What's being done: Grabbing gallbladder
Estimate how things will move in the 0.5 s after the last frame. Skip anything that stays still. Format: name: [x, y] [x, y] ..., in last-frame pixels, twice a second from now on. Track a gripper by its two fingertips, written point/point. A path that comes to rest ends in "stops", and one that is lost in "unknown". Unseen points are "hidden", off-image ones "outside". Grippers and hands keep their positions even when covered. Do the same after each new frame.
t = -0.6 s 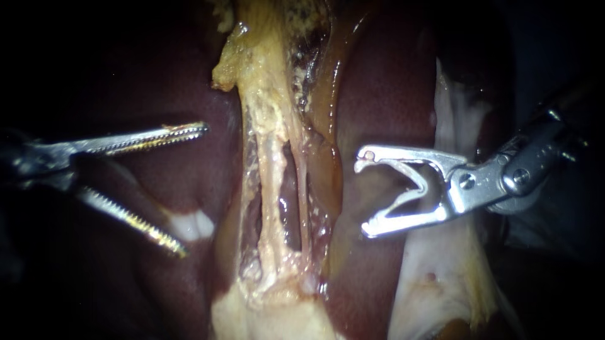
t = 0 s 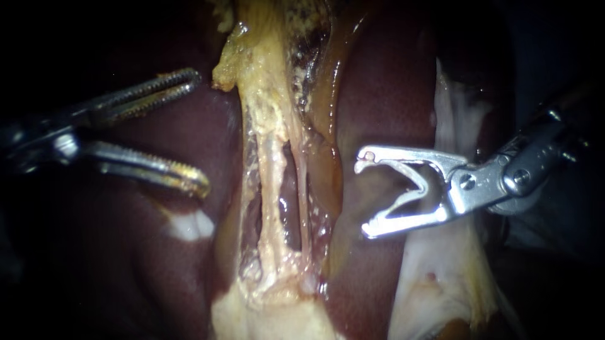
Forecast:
left gripper: [199, 76]/[207, 187] [226, 43]/[255, 117]

